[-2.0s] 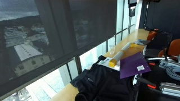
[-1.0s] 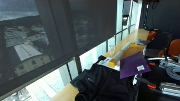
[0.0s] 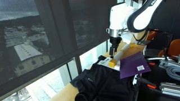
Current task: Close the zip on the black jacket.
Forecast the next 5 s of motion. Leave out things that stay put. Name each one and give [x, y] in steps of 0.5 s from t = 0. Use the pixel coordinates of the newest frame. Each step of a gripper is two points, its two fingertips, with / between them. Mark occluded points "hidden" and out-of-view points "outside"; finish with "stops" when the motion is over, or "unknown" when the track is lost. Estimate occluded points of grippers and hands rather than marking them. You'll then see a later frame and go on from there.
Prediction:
small metal zip pull: [111, 71] [111, 71] [111, 71] [111, 71] [111, 71] [111, 71] [111, 71] [111, 72] [109, 74] [105, 78] [100, 85]
gripper: [115, 52]/[112, 58] [113, 60]/[110, 67] [111, 64]/[109, 70] [111, 66]/[109, 71] [112, 68]/[110, 74] [111, 70]/[110, 74] [110, 72]/[110, 73] [110, 72]/[110, 72] [108, 74]/[108, 74] [104, 77]/[104, 78] [100, 83]/[100, 83]

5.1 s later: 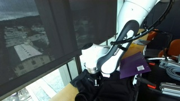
small metal zip pull: [99, 87] [92, 95] [86, 100] hidden hidden hidden [91, 97] stops
gripper: [99, 85]/[99, 86] [93, 91]/[93, 92] [88, 96]/[88, 97] [85, 100]/outside outside [86, 97]/[86, 98] [91, 89]/[91, 90] [97, 77]/[99, 83] [99, 67]/[101, 74] [103, 57]/[104, 62] [103, 45]/[103, 47]

